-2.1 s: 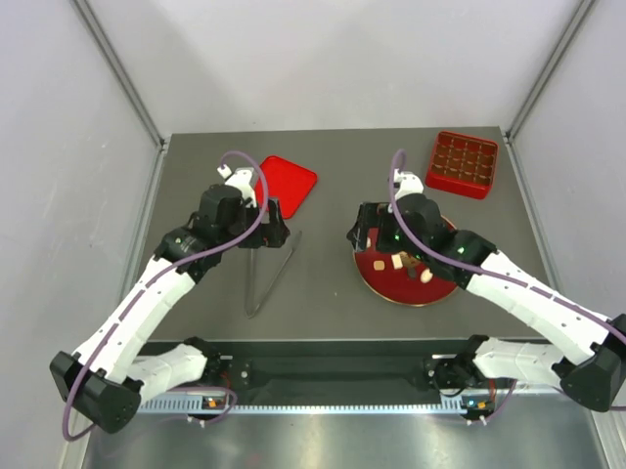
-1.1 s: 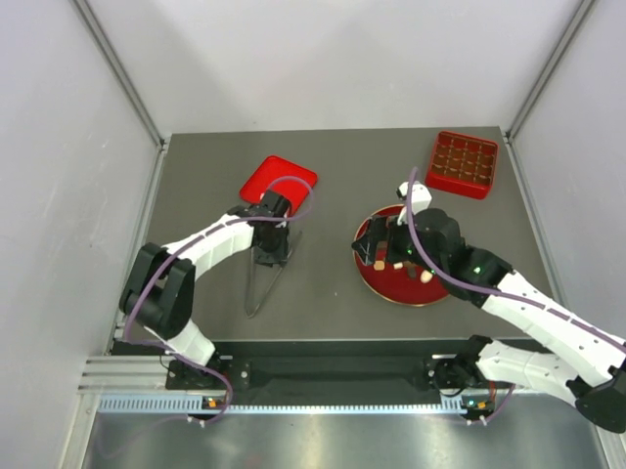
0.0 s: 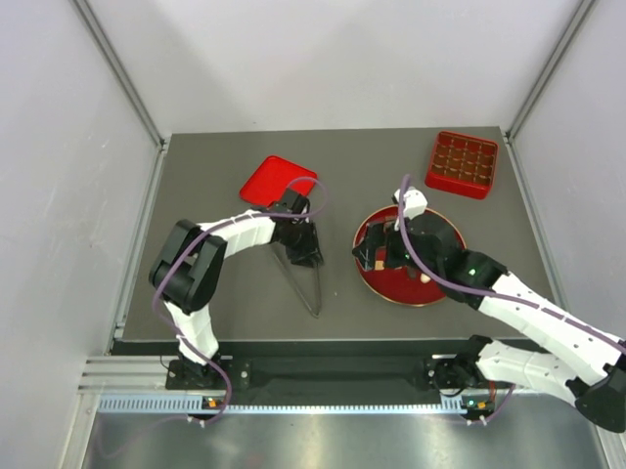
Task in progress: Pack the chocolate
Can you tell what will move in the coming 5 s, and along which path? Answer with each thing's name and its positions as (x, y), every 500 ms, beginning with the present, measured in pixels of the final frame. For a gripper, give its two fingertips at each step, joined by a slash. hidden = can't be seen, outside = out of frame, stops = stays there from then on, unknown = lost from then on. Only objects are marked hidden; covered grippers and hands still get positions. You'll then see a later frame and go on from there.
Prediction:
metal tongs: (301, 272) (301, 272) (301, 272) (301, 272) (301, 272) (299, 273) (296, 275) (295, 276) (295, 277) (307, 268) (323, 255)
robot's left gripper: (313, 265)/(322, 262) (260, 223)/(288, 210) (208, 237)/(238, 221) (203, 254)/(233, 238) (204, 254)/(233, 238) (206, 254)/(235, 238) (207, 254)/(237, 238) (211, 254)/(240, 238) (210, 254)/(240, 238) (213, 253)/(242, 239) (231, 252)/(258, 240)
robot's right gripper: (354, 249)/(385, 241) (327, 266)/(359, 259) (300, 274)/(331, 264) (291, 279)/(321, 268) (291, 285)/(320, 272) (289, 284)/(319, 273) (291, 281)/(318, 272) (293, 283)/(320, 274) (292, 284)/(320, 275) (304, 280)/(326, 271) (318, 260)/(338, 251)

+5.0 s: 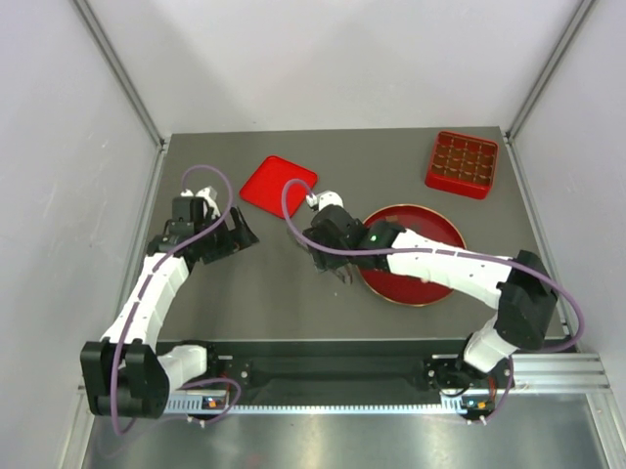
metal tongs: (322, 255) (348, 247) (388, 240) (396, 249) (395, 250) (395, 250) (396, 246) (402, 231) (444, 176) (477, 158) (480, 155)
dark square chocolate: hidden hidden hidden (383, 234) (383, 234) (383, 234) (383, 227) (382, 218) hidden hidden hidden
robot's left gripper: (230, 252)/(257, 241) (261, 255)/(289, 253) (270, 255)/(297, 256) (262, 254)/(290, 256) (261, 255)/(289, 256) (260, 254)/(288, 256) (259, 254)/(287, 255) (258, 256)/(287, 257) stops
robot's right gripper: (317, 260)/(337, 251) (341, 243)/(360, 236) (381, 241)/(399, 238) (392, 252)/(409, 250) (390, 254)/(406, 253) (388, 253)/(402, 252) (390, 253)/(399, 252) (393, 234)/(403, 234) (443, 181)/(453, 183) (477, 165)/(487, 167) (482, 159)/(490, 161)

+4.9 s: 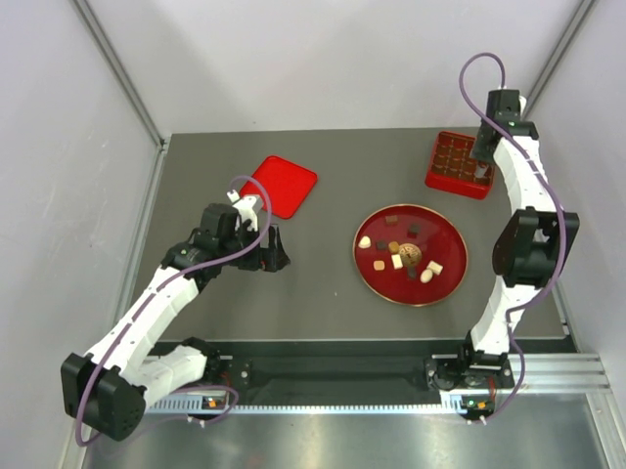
metal tongs: (480, 155) (481, 154) (478, 158) (478, 157) (463, 179) (442, 207) (422, 236) (418, 245) (419, 246) (420, 247) (429, 227)
robot's right gripper: (481, 159)/(490, 161) (483, 156)/(491, 158) (479, 161)/(488, 163) (479, 158)/(492, 161) (479, 151)/(491, 154) (424, 205)/(438, 206) (411, 246)/(426, 247) (411, 249)/(426, 250) (414, 249)/(429, 249) (415, 250)/(426, 250) (415, 241)/(424, 242)

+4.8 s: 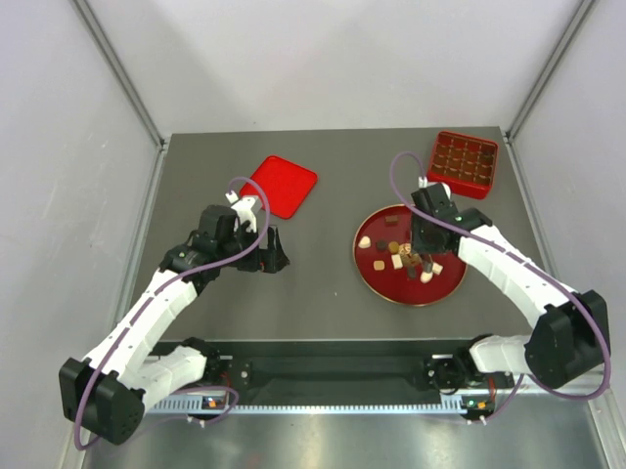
metal tongs: (421, 244) (448, 190) (465, 158) (467, 157) (468, 157) (468, 154) (468, 152) (431, 184) (407, 227) (403, 237) (401, 241)
robot's right gripper: (416, 248)/(425, 248) (434, 199)/(443, 200) (463, 161)/(471, 163) (474, 155)/(481, 157) (468, 160)/(476, 162) (468, 157)/(478, 159) (467, 154)/(479, 156) (426, 187)/(439, 188) (401, 232)/(416, 231) (396, 240)/(411, 239) (395, 243)/(410, 242)

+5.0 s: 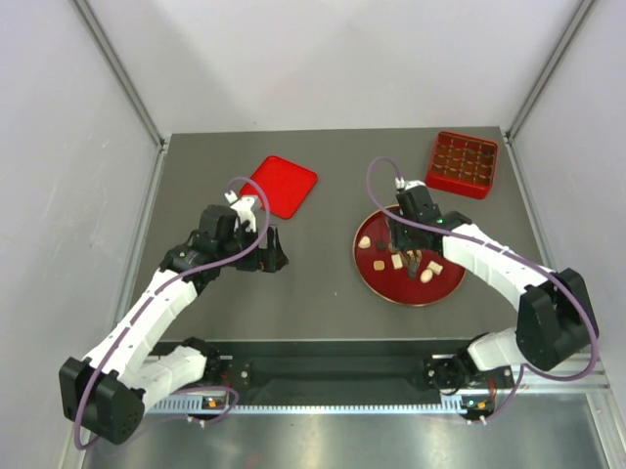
metal tongs: (401, 241) (403, 242) (407, 237) (414, 224) (445, 173) (461, 150) (461, 149) (458, 152) (458, 152) (433, 159) (401, 229)
brown rectangular chocolate: (391, 220) hidden hidden hidden hidden hidden hidden hidden hidden hidden (458, 145)
robot's right gripper: (395, 244)/(410, 242) (399, 245)/(411, 244) (404, 241)/(416, 239) (408, 230)/(419, 229) (441, 187)/(453, 188) (459, 152)/(470, 155) (459, 149)/(469, 152) (455, 153)/(466, 156) (453, 153)/(466, 156) (429, 163)/(443, 165) (392, 229)/(405, 227)

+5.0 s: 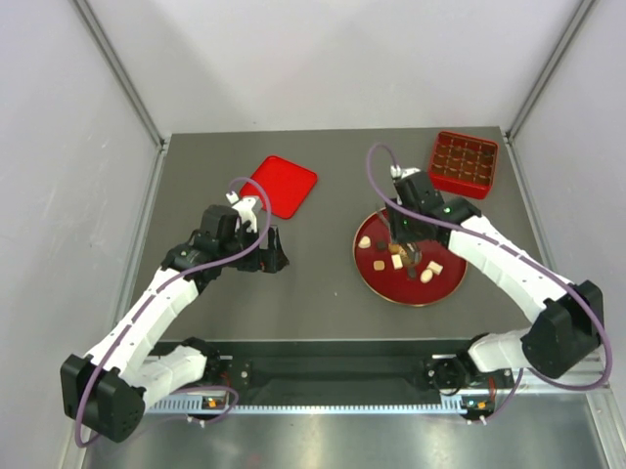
metal tongs: (398, 235) (395, 256) (394, 258) (396, 263) (396, 265) (394, 251) (422, 196) (445, 161) (446, 154) stops
dark round chocolate: (381, 245) (381, 245) (381, 245) (381, 245) (381, 245) (381, 232) hidden hidden hidden hidden hidden
robot's right gripper: (393, 236)/(406, 234) (390, 259)/(403, 257) (389, 261)/(402, 258) (391, 266)/(404, 263) (390, 269)/(402, 267) (390, 253)/(399, 251) (418, 198)/(426, 199) (446, 163)/(454, 164) (446, 153)/(455, 154) (441, 154)/(450, 156) (440, 154)/(451, 156)

